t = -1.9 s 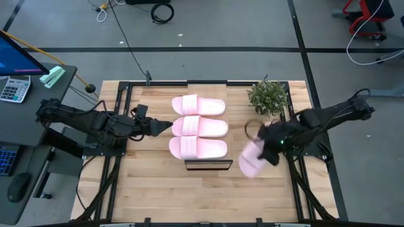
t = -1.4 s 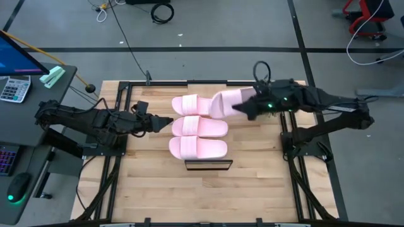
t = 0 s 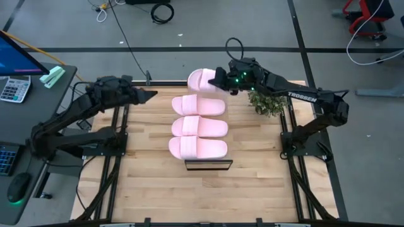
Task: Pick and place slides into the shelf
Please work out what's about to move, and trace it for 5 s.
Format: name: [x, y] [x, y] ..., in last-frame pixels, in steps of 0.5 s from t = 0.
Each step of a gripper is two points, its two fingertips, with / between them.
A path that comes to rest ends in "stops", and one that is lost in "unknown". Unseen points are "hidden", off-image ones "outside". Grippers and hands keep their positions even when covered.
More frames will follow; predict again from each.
pink slide sandal: [210, 81] [203, 73] [197, 80] [196, 85] [196, 87] [196, 89] [198, 91] [200, 95] [200, 94] [197, 94] [195, 96]
pink slide sandal: [199, 106] [199, 106] [199, 106] [199, 106] [199, 107] [199, 108] [198, 111] [197, 115] stops
pink slide sandal: [200, 127] [200, 127] [200, 127] [200, 128] [200, 128] [200, 129] [200, 132] [200, 137] stops
pink slide sandal: [198, 148] [198, 148] [198, 148] [198, 148] [198, 149] [198, 151] [199, 154] [199, 159] stops
wooden shelf with black metal frame: [208, 125] [208, 125] [208, 125] [208, 125] [208, 126] [208, 127] [208, 129] [208, 133] stops
robot's left gripper: [154, 92]/[158, 92] [151, 86]/[155, 86] stops
robot's right gripper: [208, 81]/[208, 81] [193, 72]/[194, 72] [187, 80]/[187, 80] [187, 87]/[187, 87] [187, 90]/[187, 90] [187, 91]/[187, 91] [185, 95]/[185, 95] [190, 94]/[190, 94] [190, 95]/[190, 95] [186, 92]/[186, 92] [185, 94]/[185, 94]

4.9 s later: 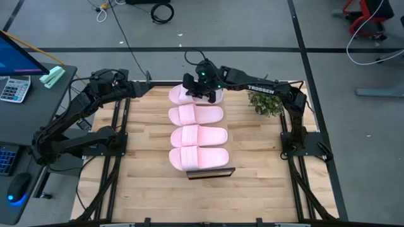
pink slide sandal: [196, 95] [194, 99] [194, 100] [194, 100] [194, 101] [194, 102] [195, 103] [196, 103] stops
pink slide sandal: [196, 115] [195, 119] [195, 119] [195, 120] [196, 121] [196, 122] [196, 122] [197, 123] stops
pink slide sandal: [199, 136] [199, 141] [199, 141] [199, 141] [200, 142] [201, 143] [202, 144] stops
pink slide sandal: [199, 158] [199, 162] [199, 163] [199, 163] [201, 165] [202, 165] [203, 166] stops
wooden shelf with black metal frame: [207, 132] [207, 136] [207, 136] [207, 137] [208, 138] [209, 138] [210, 139] stops
robot's right gripper: [186, 94]/[186, 94] [184, 99]/[184, 99] [187, 103]/[187, 103] [189, 106]/[189, 106] [190, 107]/[190, 107] [191, 108]/[191, 108] [191, 107]/[192, 108] [190, 105]/[193, 106] [189, 106]/[195, 108] [187, 106]/[195, 108] [193, 101]/[201, 103]

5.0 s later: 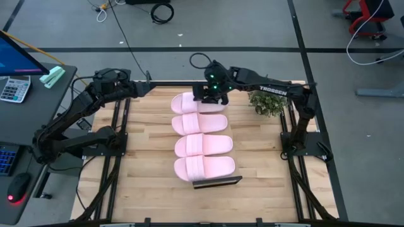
robot's left gripper: [152, 84]/[156, 85] [166, 88]/[169, 88] [177, 85]/[179, 86] [189, 89]/[189, 90] [192, 94]/[192, 94] [196, 101]/[196, 101] [196, 101]/[196, 101] [198, 107]/[198, 108] [198, 102]/[199, 103] [199, 87]/[199, 87] [199, 94]/[199, 94]
robot's right gripper: [193, 101]/[201, 103] [205, 92]/[212, 92] [219, 95]/[221, 94] [220, 105]/[221, 105] [220, 110]/[220, 110] [220, 109]/[220, 109] stops

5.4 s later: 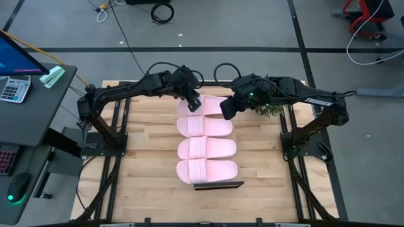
pink slide sandal: [204, 105] [204, 106] [205, 107] [205, 107] [204, 109] [204, 112] [206, 113] stops
pink slide sandal: [205, 127] [205, 127] [205, 127] [205, 128] [205, 130] [205, 134] stops
pink slide sandal: [207, 148] [207, 149] [208, 149] [208, 150] [208, 151] [208, 156] stops
pink slide sandal: [207, 171] [207, 171] [208, 172] [208, 172] [208, 174] [208, 179] stops
wooden shelf with black metal frame: [215, 143] [216, 143] [216, 143] [216, 144] [216, 145] [216, 149] stops
robot's left gripper: [199, 98]/[199, 98] [200, 101]/[200, 101] [199, 103]/[199, 103] [199, 105]/[199, 105] [199, 106]/[199, 106] [198, 109]/[198, 109] [196, 93]/[197, 94] [180, 92]/[182, 94] [183, 111]/[188, 114] [187, 109]/[192, 111] [193, 106]/[198, 108]
robot's right gripper: [220, 106]/[221, 106] [220, 106]/[221, 105] [220, 105]/[221, 105] [220, 105]/[221, 105] [220, 105]/[221, 105] [220, 105]/[221, 105] [220, 105]/[221, 105] [221, 105]/[222, 104] [228, 109]/[229, 108] [233, 110]/[234, 109] [234, 112]/[235, 111]

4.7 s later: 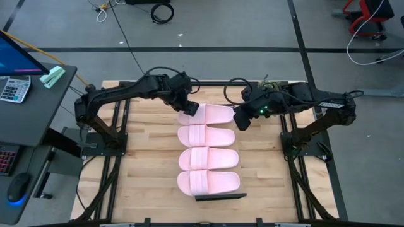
pink slide sandal: [206, 113] [208, 110] [211, 108] [209, 105] [206, 100] [204, 96] [205, 100] [208, 105] [216, 107] [212, 107] [207, 105]
pink slide sandal: [206, 136] [207, 132] [210, 131] [207, 129] stops
pink slide sandal: [208, 158] [209, 154] [211, 153] [209, 150] stops
pink slide sandal: [208, 182] [209, 178] [210, 177] [209, 173] stops
wooden shelf with black metal frame: [217, 152] [218, 148] [220, 147] [218, 144] stops
robot's left gripper: [189, 110]/[195, 112] [195, 107]/[198, 108] [198, 105]/[199, 105] [195, 101]/[195, 101] [192, 96]/[192, 96] [192, 94]/[192, 94] [196, 99]/[196, 99] [198, 101]/[198, 101] [205, 103]/[205, 103] [200, 104]/[201, 104] [196, 99]/[197, 99]

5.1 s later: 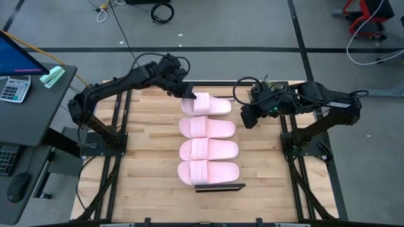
robot's left gripper: [196, 97]/[196, 97] [199, 104]/[199, 104] [198, 104]/[198, 104] [199, 105]/[199, 105] [198, 105]/[199, 106] [197, 106]/[198, 107] [197, 108]/[198, 109] [198, 108]/[202, 111] [197, 109]/[201, 112] [197, 111]/[202, 114] [201, 106]/[206, 109]

